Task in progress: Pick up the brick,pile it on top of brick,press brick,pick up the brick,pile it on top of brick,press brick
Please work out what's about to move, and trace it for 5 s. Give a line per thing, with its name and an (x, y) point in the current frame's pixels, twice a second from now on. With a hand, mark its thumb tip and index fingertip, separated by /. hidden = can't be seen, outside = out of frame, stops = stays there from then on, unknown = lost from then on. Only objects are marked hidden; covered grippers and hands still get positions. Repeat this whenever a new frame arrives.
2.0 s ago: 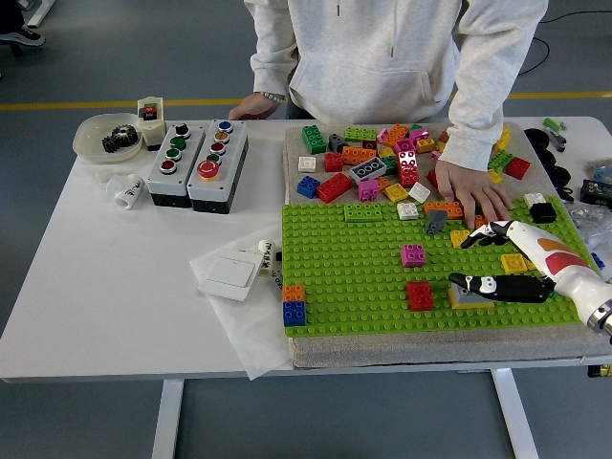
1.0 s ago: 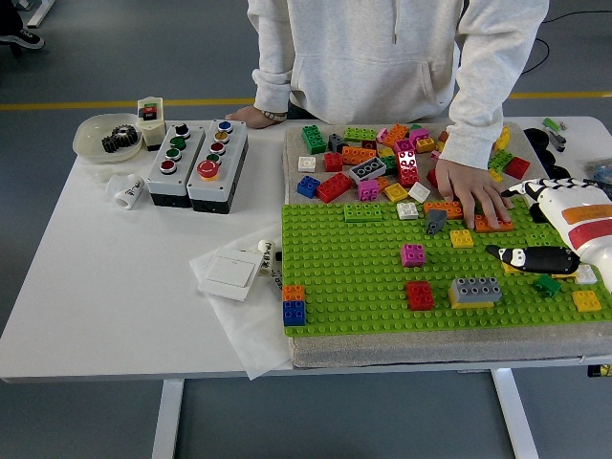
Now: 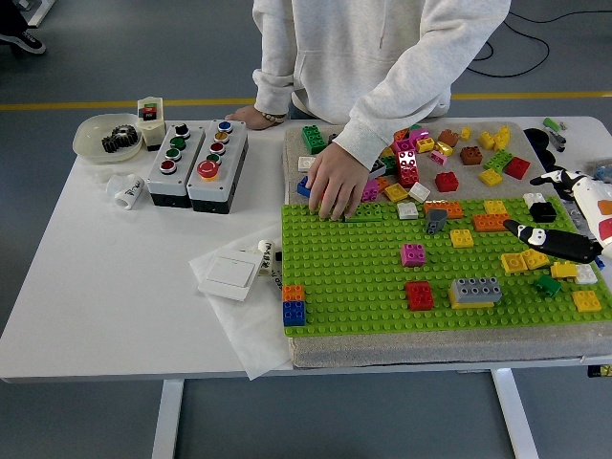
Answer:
white and black robot hand: (505, 224)/(532, 183) (516, 223)/(544, 186) (519, 225)/(544, 192) (505, 235)/(525, 209) (487, 262)/(503, 236) (476, 291)/(490, 267) (465, 298)/(478, 276) (451, 299)/(462, 277) (439, 303)/(449, 280) (432, 304)/(443, 281) (424, 305)/(435, 282)
human hand on the right: (308, 186)/(312, 210) (381, 218)/(404, 243) (381, 224)/(399, 251) (381, 222)/(414, 247) (416, 212)/(445, 242) (461, 200)/(497, 226) (458, 203)/(496, 227) stops

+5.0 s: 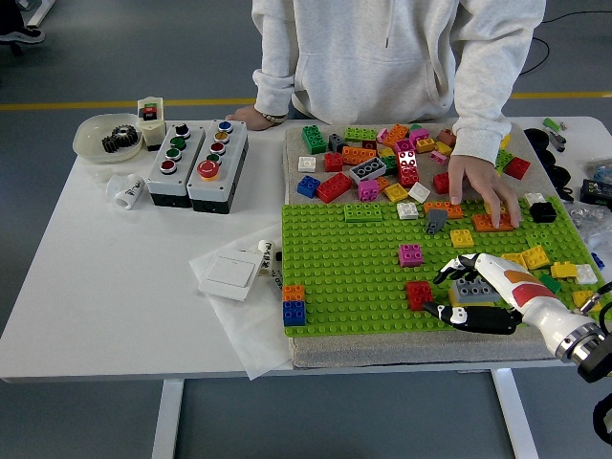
white and black robot hand: (424, 305)/(435, 282) (418, 304)/(428, 281) (439, 278)/(453, 258) (464, 237)/(481, 217) (476, 217)/(493, 193) (460, 229)/(471, 199) (417, 252)/(421, 224) (405, 260)/(408, 235) (405, 264)/(407, 239) (407, 265)/(408, 242) (408, 268)/(410, 244)
human hand on the right: (455, 203)/(496, 227) (408, 186)/(414, 208) (448, 194)/(474, 223) (415, 186)/(433, 211) (361, 180)/(369, 208) (333, 194)/(351, 232) (336, 195)/(353, 232) (352, 181)/(360, 211) (434, 174)/(440, 190) (476, 188)/(487, 201) (472, 197)/(484, 211)

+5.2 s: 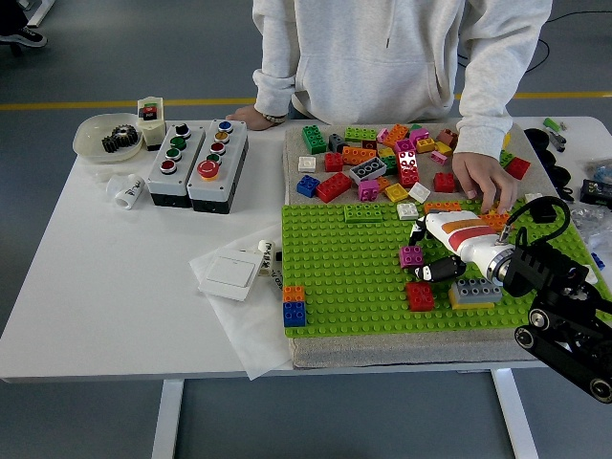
pink square brick: (411, 256) (410, 255) (410, 255) (409, 253) (413, 242) (434, 246) (460, 261) (467, 272) (465, 280) (468, 281) (471, 283)
small red brick: (444, 183) (444, 183) (444, 183) (444, 183) (443, 182) (440, 182) (438, 181) (435, 180) (431, 178) stops
white and black robot hand: (408, 270)/(411, 245) (407, 268)/(410, 243) (407, 268)/(410, 243) (406, 265)/(410, 241) (410, 254)/(415, 231) (432, 257)/(436, 233) (459, 272)/(462, 247) (465, 284)/(468, 259) (463, 291)/(466, 268) (466, 293)/(469, 269) (470, 295)/(473, 270)
human hand on the right: (472, 197)/(484, 211) (471, 198)/(484, 211) (471, 198)/(484, 211) (472, 197)/(484, 211) (464, 194)/(481, 210) (452, 195)/(468, 214) (444, 201)/(452, 220) (442, 202)/(452, 221) stops

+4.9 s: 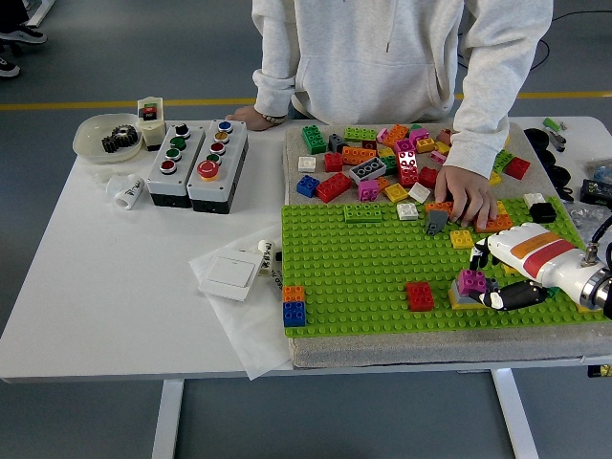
white and black robot hand: (471, 295)/(473, 270) (471, 296)/(474, 271) (471, 296)/(474, 271) (472, 298)/(472, 269) (472, 297)/(469, 259) (469, 280)/(469, 224) (468, 284)/(473, 247) (469, 304)/(472, 272) (464, 318)/(468, 287) (457, 320)/(461, 289) (451, 322)/(454, 291)

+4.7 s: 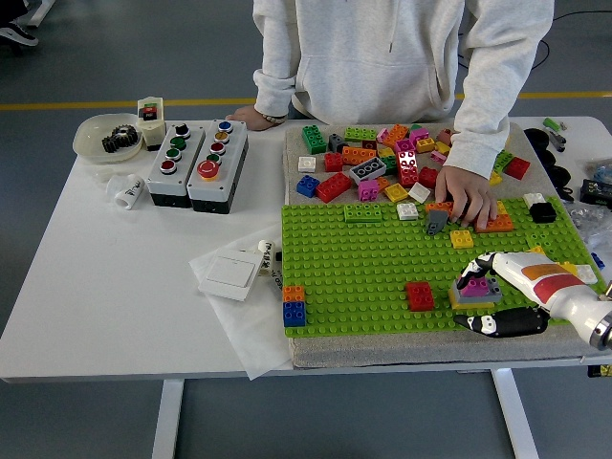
white and black robot hand: (455, 318)/(458, 288) (447, 324)/(451, 293) (447, 325)/(449, 295) (445, 324)/(449, 293) (444, 324)/(447, 293) (446, 318)/(449, 288) (447, 317)/(451, 286) (445, 323)/(448, 292) (444, 321)/(448, 291) (442, 320)/(446, 291) (438, 323)/(443, 294)
human hand on the left: (239, 124)/(226, 122) (239, 124)/(226, 122) (239, 124)/(226, 122) (239, 122)/(226, 121) (229, 83)/(215, 90) (182, 45)/(173, 53) (142, 32)/(137, 36) outside outside outside outside
human hand on the right: (439, 201)/(453, 221) (439, 201)/(453, 221) (439, 201)/(453, 221) (439, 201)/(453, 221) (434, 149)/(448, 158) (358, 90)/(369, 93) (236, 78)/(245, 82) (128, 87)/(138, 92) (51, 59)/(61, 63) (13, 36)/(24, 39) outside

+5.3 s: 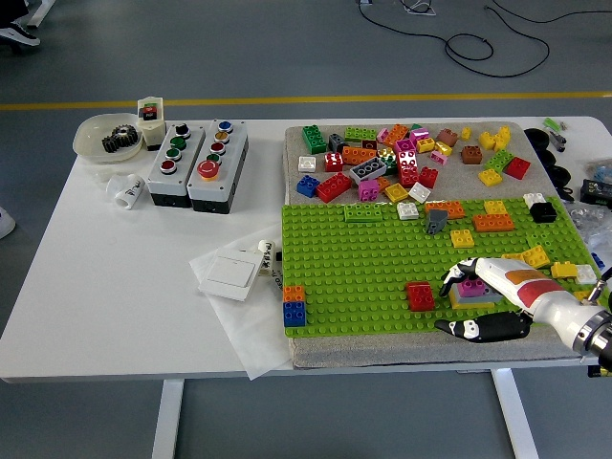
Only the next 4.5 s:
white and black robot hand: (436, 324)/(441, 296) (434, 325)/(439, 296) (448, 316)/(454, 286) (461, 314)/(467, 283) (470, 316)/(477, 284) (469, 321)/(474, 289) (467, 324)/(473, 292) (466, 324)/(471, 293) (467, 322)/(474, 290) (471, 317)/(478, 285)

